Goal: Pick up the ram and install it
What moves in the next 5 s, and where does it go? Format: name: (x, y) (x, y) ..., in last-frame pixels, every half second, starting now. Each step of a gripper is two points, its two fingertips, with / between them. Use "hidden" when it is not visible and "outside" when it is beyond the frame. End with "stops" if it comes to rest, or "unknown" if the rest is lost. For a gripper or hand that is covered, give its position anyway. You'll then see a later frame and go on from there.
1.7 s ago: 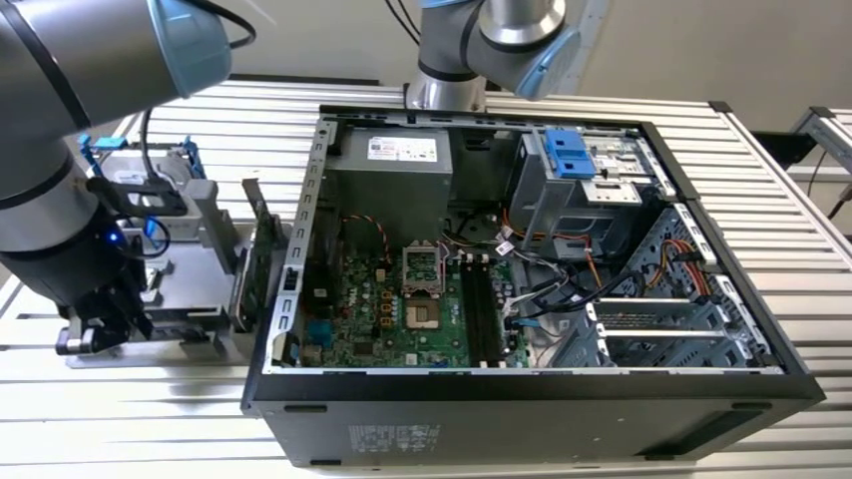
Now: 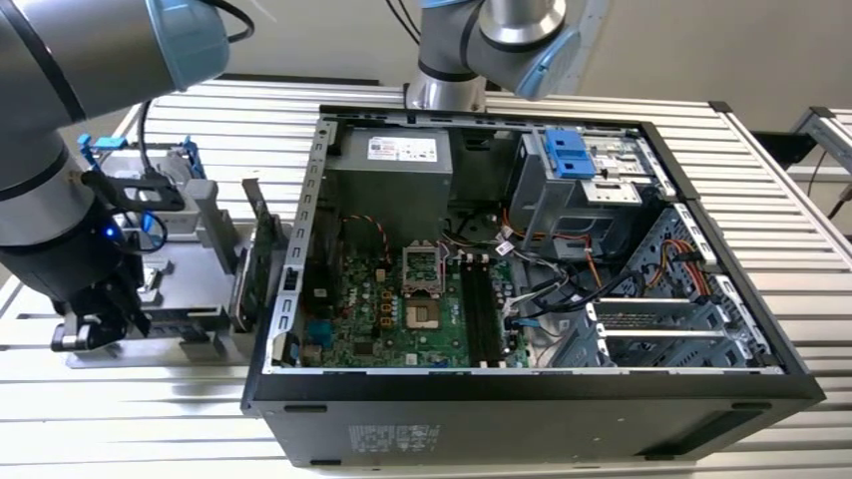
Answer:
RAM stick: (133, 330) (131, 328) (130, 327) (129, 326) (127, 324) (126, 323) (124, 321) (122, 320) (120, 318) stops
gripper: (137, 332)/(137, 332) (136, 330)/(136, 330) (134, 328)/(134, 328) (134, 327)/(134, 327) (133, 327)/(133, 327) (132, 325)/(132, 325) (130, 324)/(130, 324) (128, 322)/(128, 322) (127, 320)/(127, 320) stops

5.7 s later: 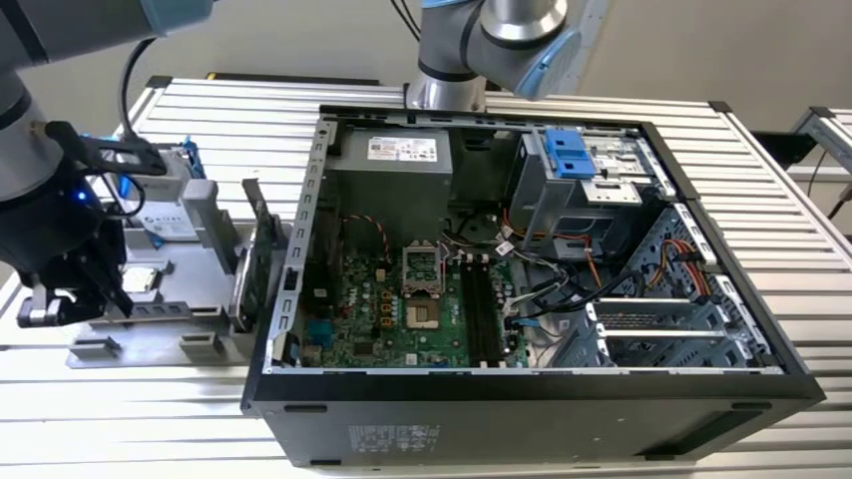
RAM stick: (113, 311) (111, 310) (109, 307) (106, 305) (104, 303) (102, 301) (100, 298) (98, 296) (96, 293) stops
gripper: (119, 312)/(119, 312) (117, 310)/(117, 310) (115, 308)/(115, 308) (114, 305)/(114, 305) (112, 303)/(112, 303) (110, 301)/(110, 301) (108, 299)/(108, 299) (106, 297)/(106, 297) (104, 295)/(104, 295) stops

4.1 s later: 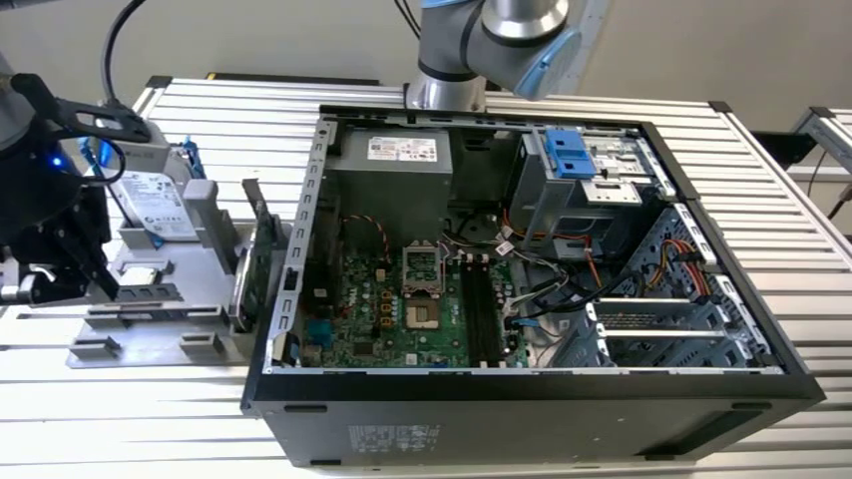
RAM stick: (96, 293) (94, 291) (92, 289) (90, 287) (89, 286) (87, 284) (85, 282) (84, 280) (82, 278) stops
gripper: (104, 294)/(104, 294) (102, 292)/(102, 292) (100, 290)/(100, 290) (99, 288)/(99, 288) (97, 287)/(97, 287) (96, 285)/(96, 285) (94, 283)/(94, 283) (93, 282)/(93, 282) (91, 279)/(91, 279) stops

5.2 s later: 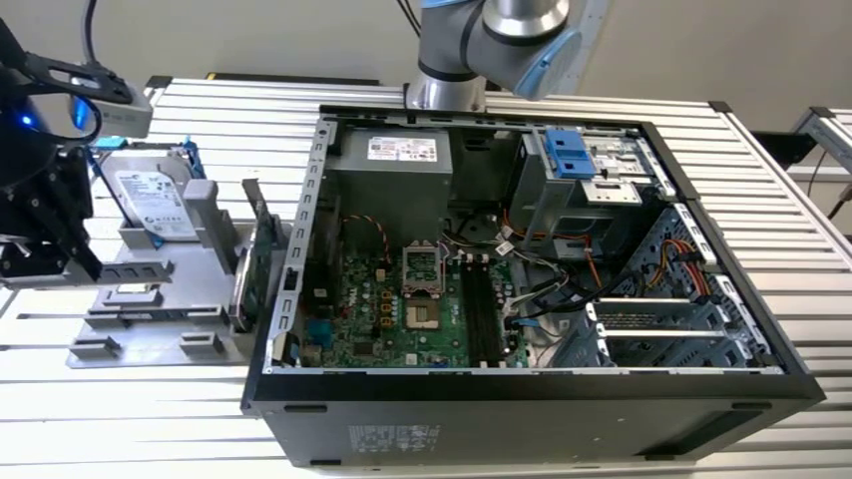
RAM stick: (79, 274) (77, 272) (74, 270) (72, 267) (69, 265) (67, 262) (64, 259) (62, 257) (60, 254) (58, 251) (55, 248)
gripper: (86, 274)/(86, 274) (84, 271)/(84, 271) (82, 269)/(82, 269) (79, 266)/(79, 266) (77, 263)/(77, 263) (74, 260)/(74, 260) (72, 258)/(72, 258) (70, 255)/(70, 255) (67, 252)/(67, 252) (65, 249)/(65, 249) (62, 247)/(62, 247)

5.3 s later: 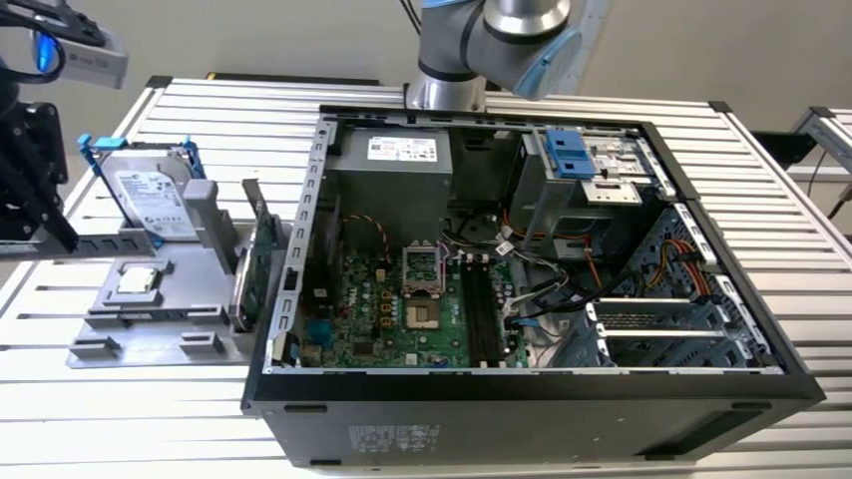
RAM stick: (53, 246) (51, 244) (48, 241) (45, 238) (42, 234) (39, 231) (36, 228) (33, 226) (33, 226) (38, 226) (49, 226)
gripper: (61, 245)/(61, 245) (58, 242)/(58, 242) (56, 239)/(56, 239) (53, 236)/(53, 236) (50, 233)/(50, 233) (47, 230)/(47, 230) (45, 227)/(45, 227) (43, 224)/(43, 224) (42, 224)/(42, 224) (42, 223)/(42, 223) (52, 224)/(52, 224)

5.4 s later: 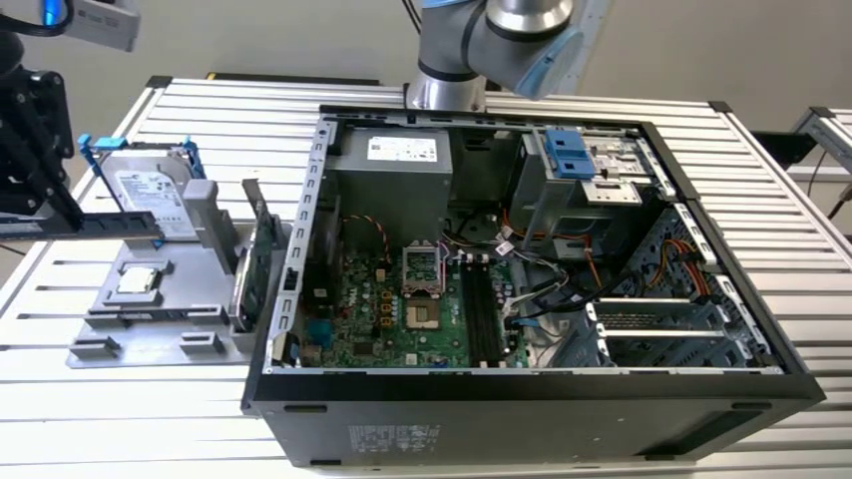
RAM stick: (59, 226) (75, 227) (94, 228) (112, 228) (131, 228) (147, 228) (162, 228) (176, 228) (189, 229) (205, 230) (213, 230)
gripper: (66, 224)/(66, 224) (83, 224)/(83, 224) (101, 224)/(101, 224) (118, 224)/(118, 224) (137, 225)/(137, 225) (153, 225)/(153, 225) (169, 225)/(169, 225) (184, 225)/(184, 225) (199, 225)/(199, 225) (211, 225)/(211, 225) (224, 225)/(224, 225)

